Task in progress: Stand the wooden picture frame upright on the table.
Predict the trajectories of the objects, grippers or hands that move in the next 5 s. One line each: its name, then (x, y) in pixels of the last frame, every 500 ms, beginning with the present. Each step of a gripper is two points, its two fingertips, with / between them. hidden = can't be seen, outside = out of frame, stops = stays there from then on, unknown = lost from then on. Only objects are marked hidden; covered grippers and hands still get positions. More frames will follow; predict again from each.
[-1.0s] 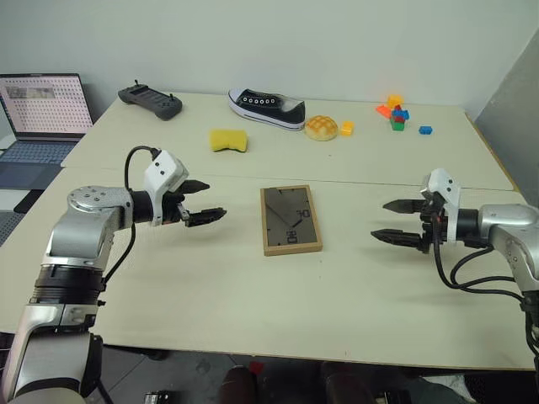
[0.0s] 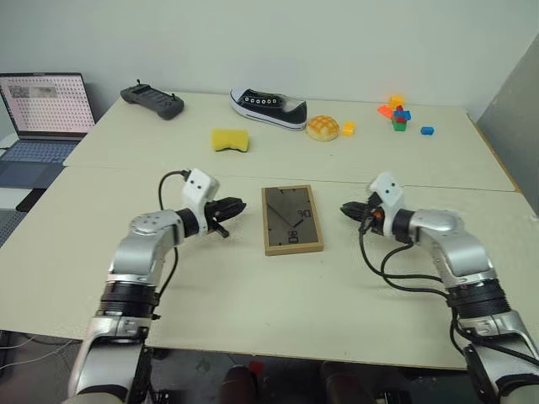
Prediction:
wooden picture frame: (291, 220) (291, 220) (289, 243) (289, 254) (289, 254) (275, 252) (271, 250) (275, 222) (284, 185) (286, 194) (291, 203)
left gripper: (242, 201)/(246, 205) (257, 211)/(259, 214) (257, 237)/(259, 240) (237, 253)/(239, 257) (246, 263)/(248, 262) (266, 264)/(273, 260) (270, 268)/(275, 264) (271, 242)/(276, 239) (280, 211)/(285, 208) (280, 217)/(285, 214) (282, 221)/(287, 218)
right gripper: (343, 205)/(340, 210) (323, 214)/(321, 217) (319, 237)/(318, 240) (338, 254)/(337, 257) (328, 253)/(327, 256) (307, 252)/(307, 256) (307, 252)/(306, 256) (328, 199)/(322, 207) (298, 162)/(282, 183) (325, 164)/(309, 195) (365, 167)/(350, 208)

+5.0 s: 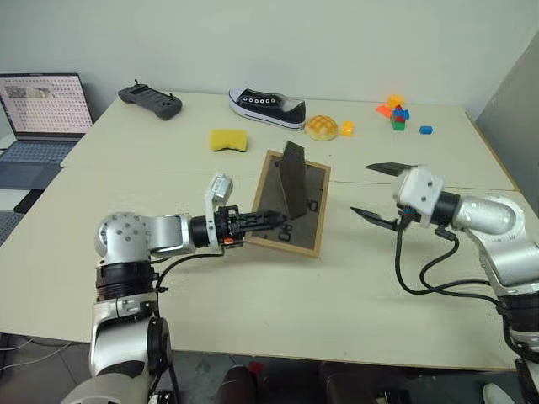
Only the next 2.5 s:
wooden picture frame: (291, 203) (291, 200) (298, 199) (305, 198) (306, 182) (308, 191)
left gripper: (282, 221)/(287, 218) (270, 215)/(276, 208) (260, 211)/(265, 201) (249, 208)/(255, 194) (246, 206)/(258, 213) (238, 205)/(260, 226)
right gripper: (365, 167)/(350, 208) (356, 167)/(346, 204) (340, 171)/(333, 202) (324, 175)/(321, 200) (319, 187)/(312, 207) (319, 211)/(307, 230)

